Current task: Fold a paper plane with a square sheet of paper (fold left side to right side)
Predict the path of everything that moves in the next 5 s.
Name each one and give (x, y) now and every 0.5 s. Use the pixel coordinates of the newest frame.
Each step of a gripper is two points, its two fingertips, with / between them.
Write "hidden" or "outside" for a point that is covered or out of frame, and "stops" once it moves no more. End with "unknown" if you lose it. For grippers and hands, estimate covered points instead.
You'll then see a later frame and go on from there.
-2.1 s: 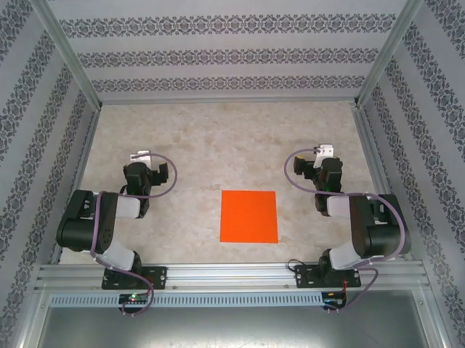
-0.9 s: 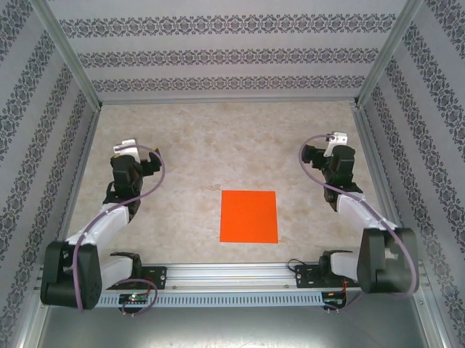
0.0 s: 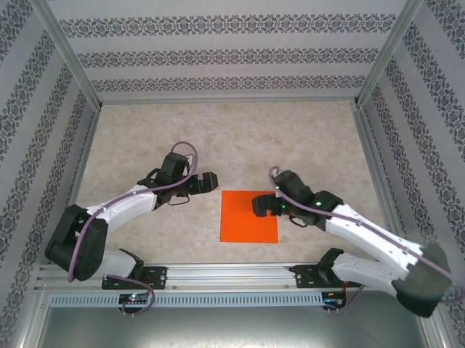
orange paper sheet: (248, 216) (248, 216) (246, 208) (241, 192) (239, 183) (239, 183) (239, 183) (239, 183) (238, 182) (242, 173) (248, 159)
robot's left gripper: (195, 185)/(215, 182) (192, 179)/(214, 176) (178, 175)/(202, 172) (168, 176)/(193, 172) (190, 184)/(208, 178) (212, 196)/(225, 190) (217, 196)/(230, 189) (217, 195)/(230, 190) (217, 195)/(230, 190) (207, 180)/(222, 175) (195, 158)/(208, 158)
robot's right gripper: (257, 204)/(282, 200) (242, 220)/(265, 212) (231, 212)/(253, 205) (227, 184)/(249, 179) (236, 166)/(259, 164) (242, 166)/(264, 164) (242, 168)/(264, 167) (240, 171)/(262, 170) (236, 182)/(252, 180) (237, 178)/(244, 178) (241, 157)/(247, 155)

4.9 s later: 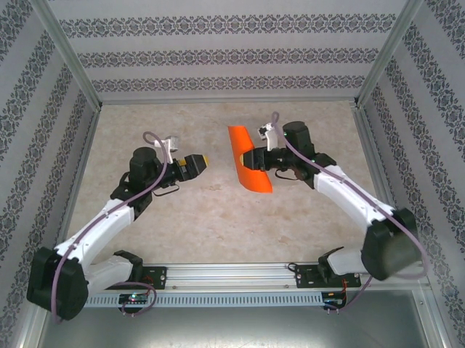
orange paper sheet: (248, 159) (245, 157) (243, 151) (242, 147) (238, 149) (239, 163) (226, 186) (224, 190) (227, 189) (232, 190) (232, 189)
robot's left gripper: (194, 162)/(208, 160) (200, 146)/(208, 152) (207, 145)/(212, 154) (218, 146)/(222, 154) (222, 147)/(222, 149) (220, 159)/(220, 159) (209, 185)/(210, 185) (207, 184)/(208, 184) (212, 181)/(218, 178) (221, 183)/(228, 178) (223, 182)/(231, 178)
robot's right gripper: (240, 159)/(246, 158) (245, 152)/(247, 147) (244, 145)/(246, 141) (244, 141)/(245, 137) (245, 140)/(248, 136) (256, 146)/(274, 144) (256, 172)/(264, 172) (237, 191)/(237, 191) (234, 190)/(234, 190) (236, 190)/(239, 190) (237, 175)/(245, 179)

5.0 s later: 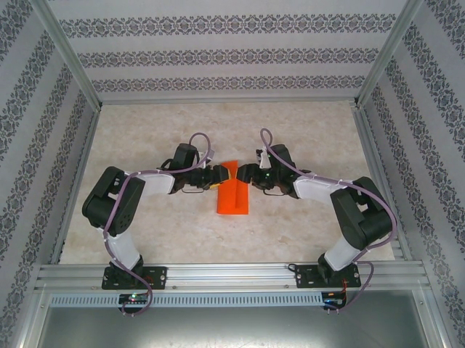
robot's left gripper: (223, 182)/(231, 178) (223, 182)/(231, 178) (223, 182)/(231, 178) (214, 176)/(225, 173) (215, 186)/(228, 185) (219, 187)/(230, 187) stops
robot's right gripper: (237, 175)/(245, 179) (236, 173)/(242, 179) (236, 180)/(236, 180) (240, 180)/(240, 180) (245, 185)/(245, 185) (245, 183)/(251, 185) (259, 180)/(268, 182) stops

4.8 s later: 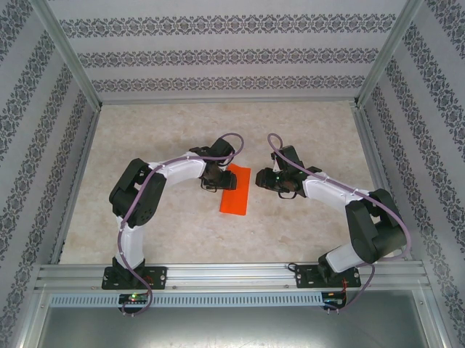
robot's left gripper: (220, 188)/(232, 188) (220, 188)/(232, 188) (220, 188)/(232, 188) (220, 188)/(232, 188) (220, 188)/(232, 188) (220, 188)/(233, 188) (220, 184)/(235, 185) (231, 182)/(239, 182) (230, 191)/(236, 191) (226, 191)/(231, 191) (214, 189)/(219, 189)
robot's right gripper: (259, 181)/(267, 183) (259, 181)/(267, 183) (258, 181)/(266, 183) (254, 182)/(261, 183) (247, 190)/(247, 190) stops

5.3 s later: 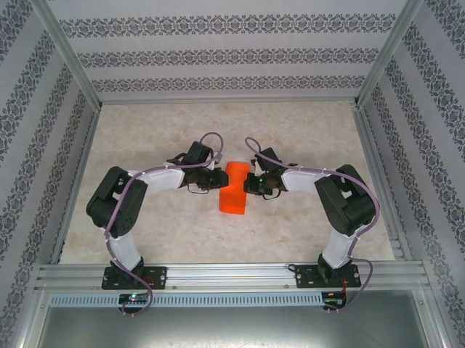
robot's left gripper: (225, 184)/(228, 184) (229, 188)/(232, 187) (229, 188)/(233, 188) (230, 189)/(234, 188) (230, 195)/(233, 195) (232, 209)/(235, 209) (232, 219)/(235, 219) (227, 191)/(230, 190) (230, 195)/(233, 194) stops
robot's right gripper: (246, 190)/(246, 190) (246, 190)/(246, 190) (243, 174)/(243, 174) (237, 175)/(237, 175) (237, 176)/(237, 176) (237, 176)/(237, 176) (237, 177)/(237, 177) (237, 177)/(237, 177) (237, 177)/(238, 177) (243, 168)/(249, 169) (240, 208)/(242, 208)

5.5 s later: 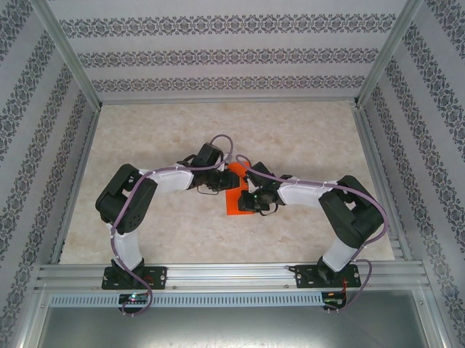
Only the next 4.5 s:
robot's left gripper: (235, 186)/(239, 185) (232, 189)/(236, 189) (233, 186)/(237, 185) (234, 174)/(238, 173) (236, 166)/(239, 164) (223, 154)/(227, 152) (221, 169)/(226, 168) (233, 190)/(237, 190) (232, 193)/(237, 193) (231, 194)/(236, 193)
robot's right gripper: (241, 209)/(243, 209) (241, 209)/(244, 209) (241, 208)/(243, 209) (241, 208)/(243, 208) (241, 208)/(243, 208) (241, 211)/(246, 210) (254, 183)/(271, 186) (259, 188)/(278, 193) (257, 195)/(274, 200) (249, 205)/(260, 210)

